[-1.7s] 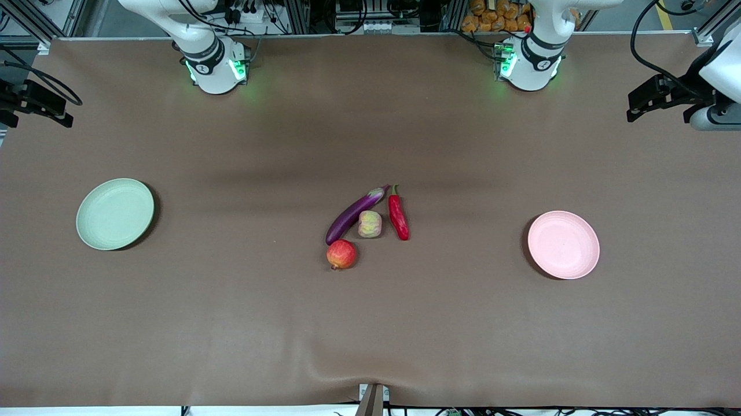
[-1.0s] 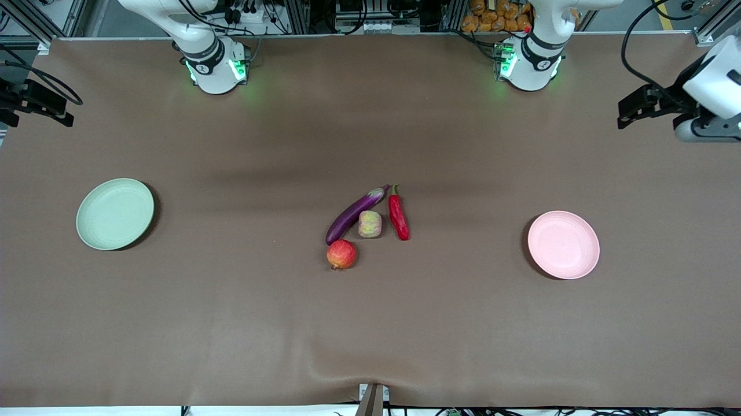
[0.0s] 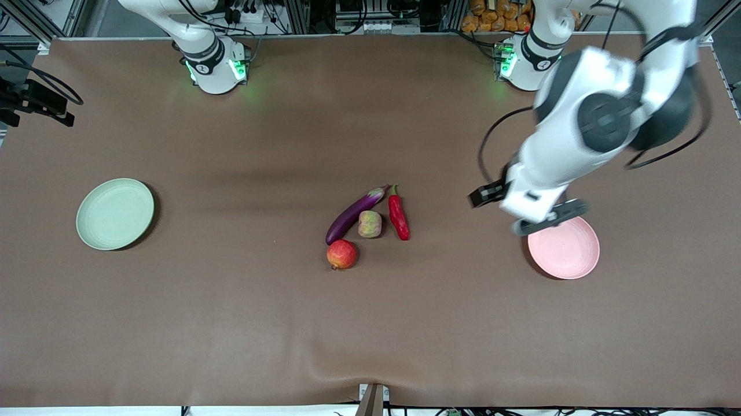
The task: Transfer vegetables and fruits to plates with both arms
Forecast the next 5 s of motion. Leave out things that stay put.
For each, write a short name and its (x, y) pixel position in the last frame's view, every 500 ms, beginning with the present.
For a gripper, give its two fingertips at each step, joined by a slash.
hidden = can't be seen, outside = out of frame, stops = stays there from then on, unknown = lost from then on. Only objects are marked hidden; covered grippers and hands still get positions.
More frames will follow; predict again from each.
red chili pepper: (398, 215) hidden hidden hidden hidden hidden (470, 216) (554, 233) (566, 237) (574, 241) (574, 243)
robot's left gripper: (475, 204)/(512, 190) (414, 235)/(442, 215) (381, 236)/(406, 216) (385, 236)/(409, 217) (387, 232)/(407, 216) (397, 232)/(404, 226) (462, 239)/(472, 234) (551, 256)/(562, 255) (572, 258)/(582, 257) (566, 251)/(585, 250) (558, 252)/(592, 250)
robot's right gripper: (21, 123)/(72, 122) (22, 122)/(73, 121) (23, 122)/(73, 121) (24, 121)/(74, 120) (24, 121)/(74, 120) (37, 133)/(84, 133) (82, 161)/(126, 158) (167, 182)/(204, 191) (283, 204)/(314, 217) (335, 214)/(362, 228) (349, 219)/(374, 235)

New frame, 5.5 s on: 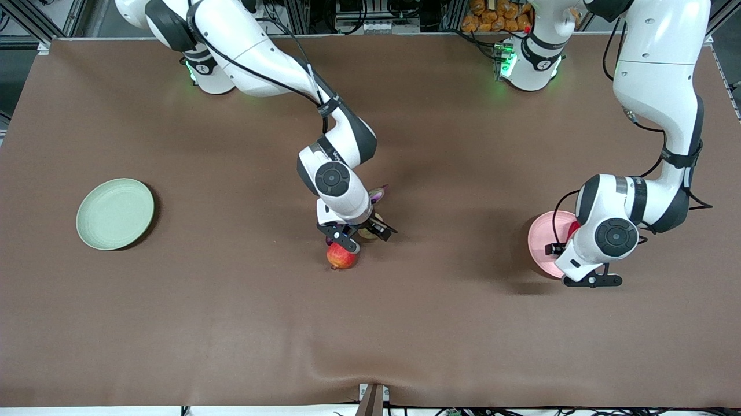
pale green-pink peach: (369, 224) (367, 225) (323, 217) (221, 202) (153, 199) (109, 208) (98, 215) (96, 213) hidden hidden hidden
purple eggplant: (353, 215) (353, 215) (353, 215) (353, 215) (353, 215) (353, 217) (350, 217) (353, 206) (427, 237) (501, 267) (546, 269)
red pomegranate: (342, 254) (342, 254) (342, 254) (342, 254) (342, 254) (346, 259) (358, 272) stops
robot's left gripper: (555, 252)/(590, 250) (541, 261)/(575, 259) (464, 243)/(499, 247) (381, 193)/(411, 203) (354, 188)/(382, 195) (355, 199)/(381, 203) (352, 196)/(364, 197) (334, 168)/(348, 168) (426, 219)/(440, 214) (507, 247)/(522, 244) (537, 242)/(551, 241)
robot's right gripper: (360, 220)/(383, 236) (359, 220)/(377, 231) (311, 213)/(330, 229) (211, 199)/(236, 208) (145, 198)/(169, 201) (92, 210)/(113, 207) (85, 218)/(106, 213) (79, 212)/(106, 205) (103, 201)/(131, 201) (162, 193)/(191, 206) (221, 207)/(244, 230)

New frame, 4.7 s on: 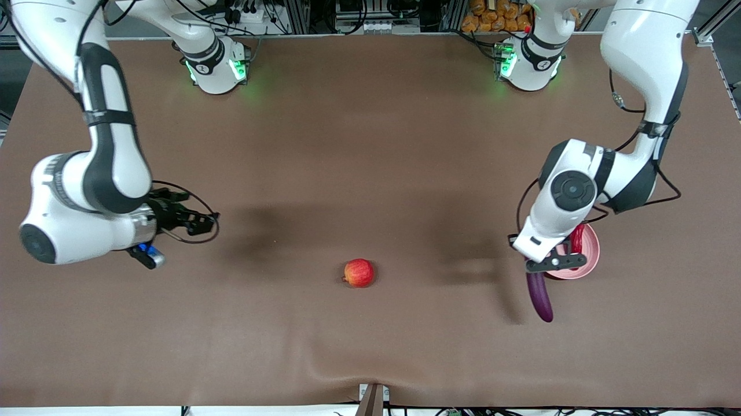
purple eggplant: (537, 282) (552, 261) (558, 254) (558, 250) stops
red pomegranate: (359, 273) (359, 273) (359, 273) (359, 273) (360, 273) (361, 275) (333, 268) (245, 236) (163, 211) (129, 207) (131, 208)
robot's left gripper: (523, 250)/(537, 248) (538, 227)/(551, 226) (552, 230)/(566, 229) (548, 226)/(561, 225) (542, 226)/(567, 224) (539, 227)/(572, 225) (531, 230)/(567, 227) (532, 215)/(571, 210) (574, 178)/(619, 179) (605, 130)/(656, 133) (607, 127)/(658, 130)
robot's right gripper: (189, 195)/(216, 214) (254, 216)/(274, 242) (304, 234)/(317, 262) (343, 246)/(352, 275) (352, 256)/(359, 284) (354, 263)/(361, 288) (329, 258)/(337, 282) (227, 226)/(247, 245) (142, 208)/(166, 217) (107, 206)/(130, 210) (116, 207)/(140, 211)

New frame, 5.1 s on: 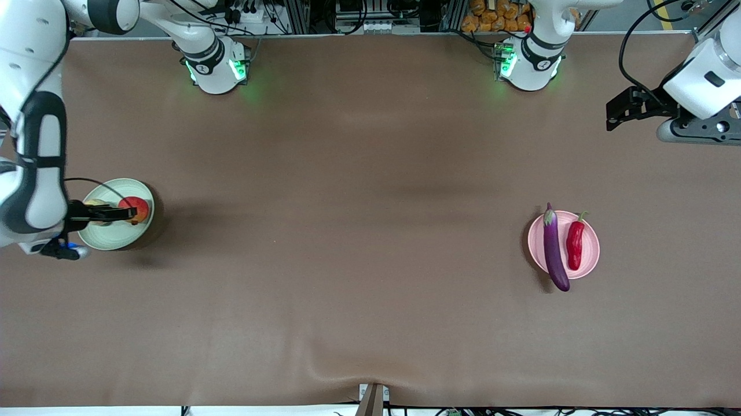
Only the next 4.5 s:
robot's left gripper: (609, 127)/(659, 130) (615, 126)/(665, 126) (616, 126)/(666, 126) (617, 126)/(667, 126) (620, 125)/(671, 124) (623, 119)/(675, 117) (619, 118)/(671, 117) stops
robot's right gripper: (111, 208)/(136, 211) (101, 231)/(132, 223) (56, 187)/(94, 178) (38, 129)/(90, 126) (53, 111)/(102, 109) (30, 113)/(81, 108) (32, 118)/(83, 112) (31, 120)/(82, 114) (24, 120)/(76, 114) (24, 120)/(76, 114)

